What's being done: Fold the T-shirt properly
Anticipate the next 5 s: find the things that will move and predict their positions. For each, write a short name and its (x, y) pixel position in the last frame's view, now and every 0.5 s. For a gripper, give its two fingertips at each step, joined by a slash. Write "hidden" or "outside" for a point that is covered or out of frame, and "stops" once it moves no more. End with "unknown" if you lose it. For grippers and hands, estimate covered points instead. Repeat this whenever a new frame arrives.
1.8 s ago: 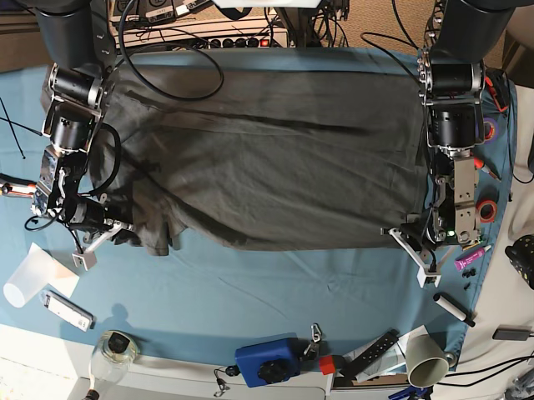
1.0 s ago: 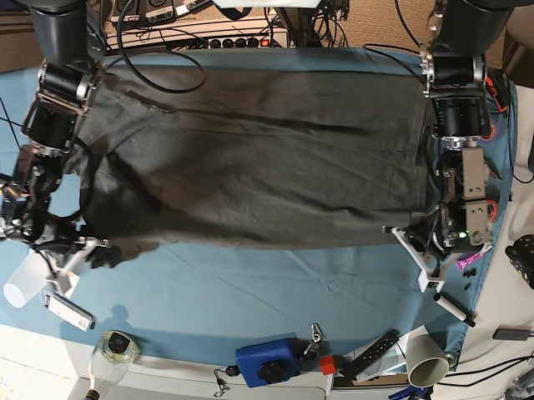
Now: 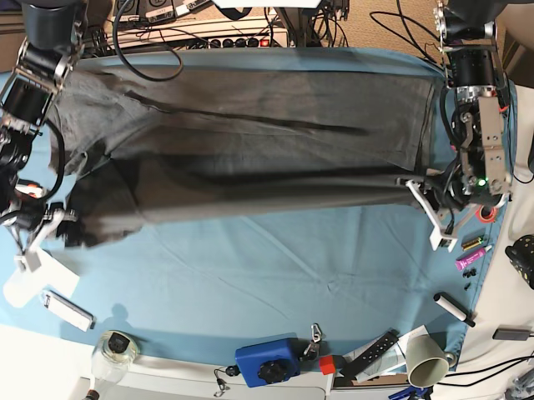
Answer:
dark grey T-shirt: (238, 143) (239, 132) (239, 120) (239, 115) (238, 113) (238, 113) (238, 113) (238, 113) (236, 117) (233, 116) (222, 114)
robot's left gripper: (422, 203)/(421, 203) (441, 175)/(439, 175) (436, 155)/(435, 154) (432, 131)/(430, 130) (429, 122)/(428, 121) (446, 121)/(432, 116) (457, 145)/(427, 133) (448, 122)/(414, 120) (430, 124)/(411, 125) (413, 114)/(410, 114) (390, 125)/(387, 124)
robot's right gripper: (81, 226)/(80, 226) (76, 190)/(75, 190) (62, 146)/(60, 146) (60, 117)/(58, 117) (79, 105)/(78, 105) (79, 107)/(70, 108) (38, 120)/(29, 120) stops

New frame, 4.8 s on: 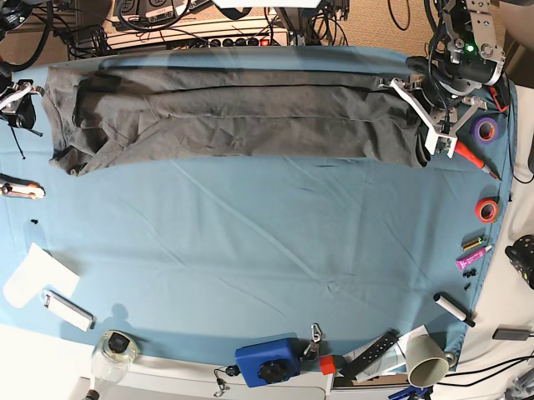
dark grey T-shirt: (232, 114) (208, 115) (185, 115) (167, 114) stops
robot's left gripper: (412, 126)/(409, 125) (365, 131)/(362, 129) (248, 117)/(245, 114) (172, 107)/(169, 104) (165, 124)/(163, 121) (156, 115)/(144, 94) (206, 130)/(205, 129) (222, 107)/(221, 106) (220, 102)/(219, 101) stops
robot's right gripper: (35, 117)/(26, 117) (35, 117)/(26, 117) (35, 117)/(26, 117) (35, 117)/(26, 116) (35, 116)/(26, 116) (32, 115)/(23, 114) (29, 123)/(20, 122) (34, 106)/(12, 105) (44, 120)/(28, 117) (54, 115)/(42, 109) (80, 115)/(67, 111)

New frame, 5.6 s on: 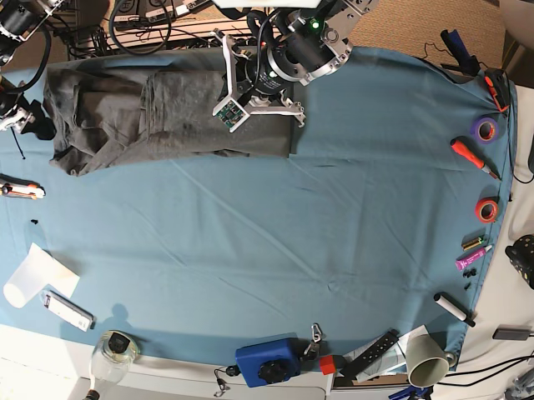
dark grey T-shirt: (167, 114) (167, 115) (168, 116) (140, 119) (119, 122) (133, 121) (150, 120) (161, 121) (168, 122) stops
robot's left gripper: (219, 103)/(219, 102) (219, 103)/(219, 102) (219, 103)/(219, 102) (220, 103)/(219, 102) (223, 98)/(222, 97) (240, 85)/(239, 84) (267, 80)/(266, 79) (265, 81)/(264, 80) (264, 82)/(263, 82) (263, 80)/(263, 79) (262, 75)/(262, 74)
robot's right gripper: (58, 128)/(47, 121) (51, 127)/(37, 120) (94, 132)/(80, 128) (66, 128)/(64, 127) (48, 132)/(47, 132) (65, 147)/(64, 147) (115, 148)/(114, 149) (172, 135)/(171, 136) (192, 125)/(186, 129) (193, 167)/(187, 175) (209, 162)/(203, 171)

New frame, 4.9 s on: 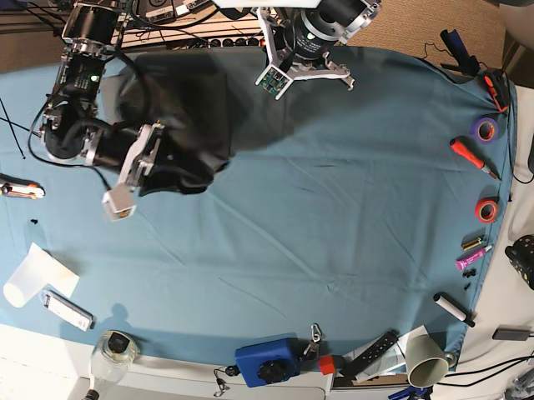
robot's left gripper: (262, 75)/(262, 75) (261, 77)/(260, 76) (260, 78)/(260, 77) (260, 78)/(259, 78) (261, 78)/(260, 78) (278, 92)/(277, 91) (378, 125)/(377, 124) (415, 64)/(414, 64) (399, 17)/(398, 16) outside (381, 26)/(380, 26)
robot's right gripper: (210, 168)/(204, 177) (176, 186)/(169, 193) (155, 147)/(147, 152) (150, 122)/(144, 123) (158, 143)/(153, 146) (171, 122)/(164, 124) (124, 113)/(115, 117) (124, 41)/(115, 44) outside outside (199, 3)/(191, 5)

